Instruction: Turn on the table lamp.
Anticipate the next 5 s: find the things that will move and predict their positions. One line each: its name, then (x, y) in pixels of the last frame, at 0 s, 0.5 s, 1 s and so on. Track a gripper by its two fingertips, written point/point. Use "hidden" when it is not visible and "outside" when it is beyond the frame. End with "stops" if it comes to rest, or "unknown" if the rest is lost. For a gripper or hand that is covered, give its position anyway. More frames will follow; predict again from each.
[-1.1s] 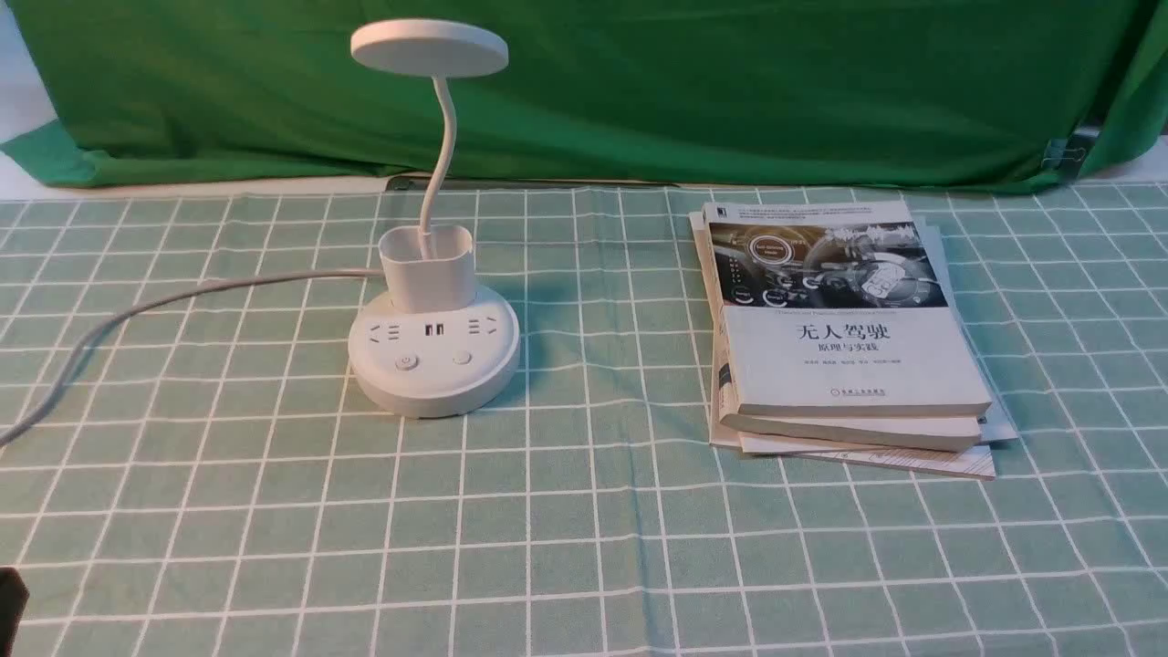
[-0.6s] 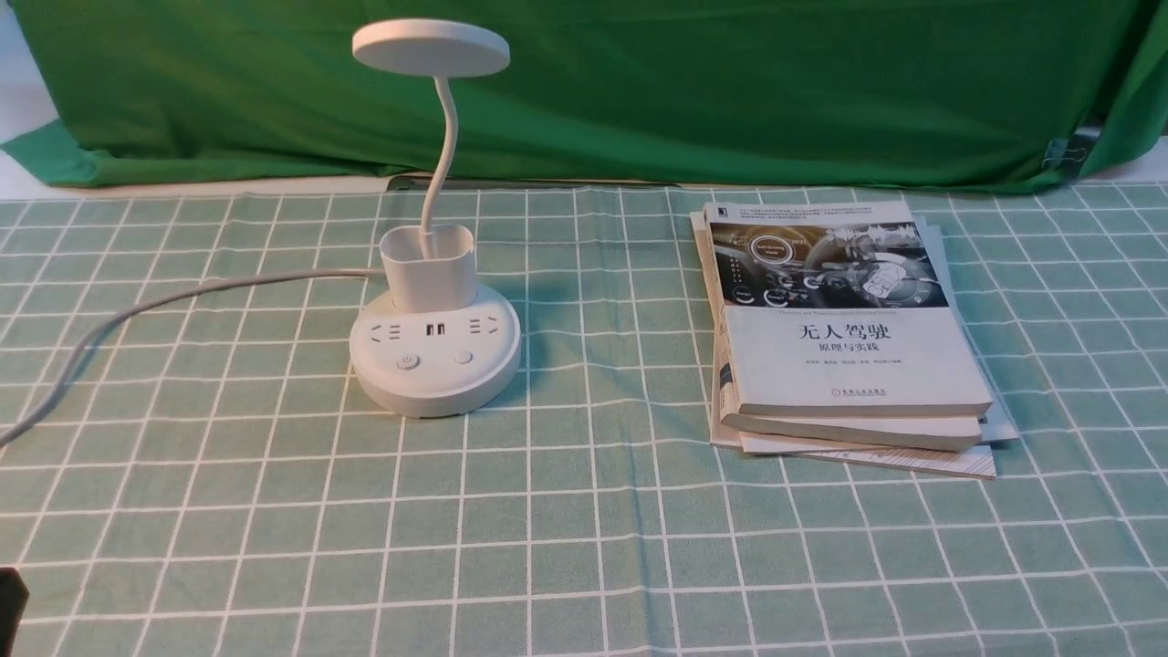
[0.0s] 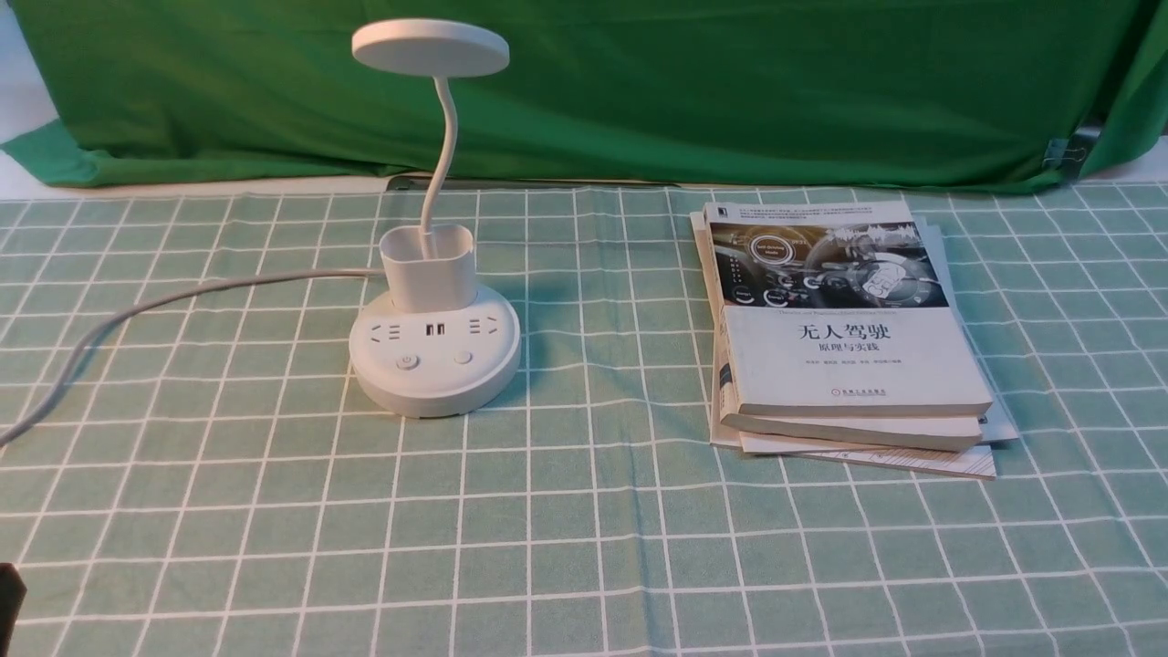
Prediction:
robot's left gripper: (12, 572)/(13, 573) outside outside (421, 347)/(421, 347) (491, 350)/(491, 350) (498, 349)/(498, 349) (500, 347)/(500, 347) (453, 411)/(454, 411) (246, 423)/(247, 424) (104, 468)/(105, 468) (37, 600)/(38, 600)

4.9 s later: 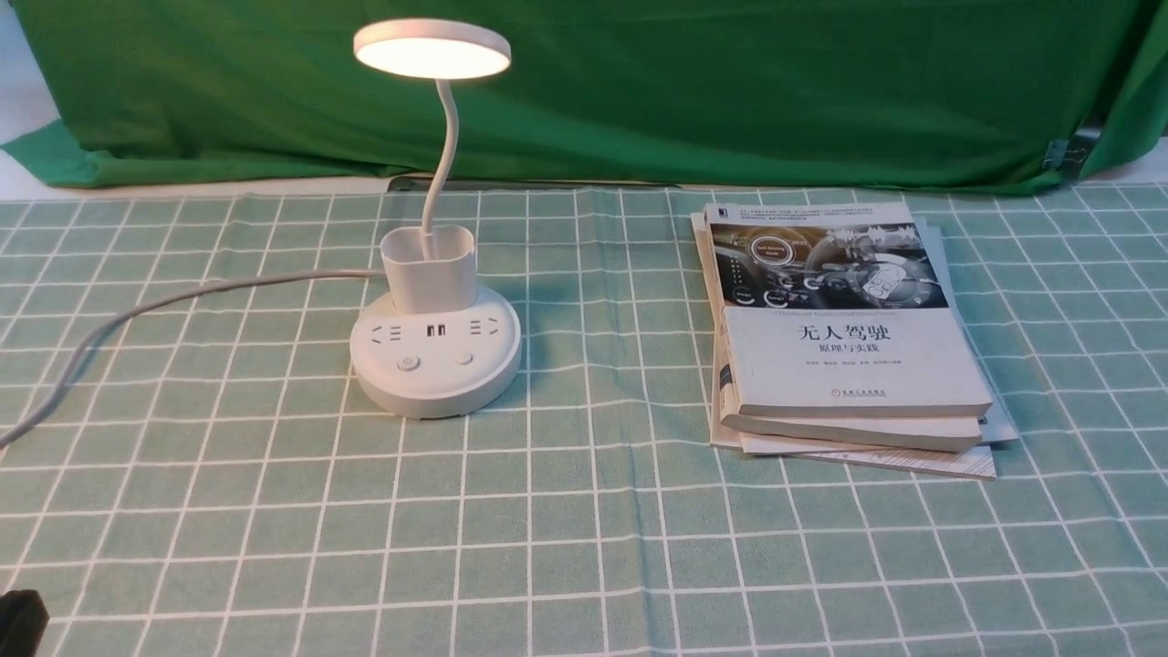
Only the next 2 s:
robot's left gripper: (35, 597)/(36, 597) (35, 588)/(36, 588) (21, 566)/(22, 566) stops

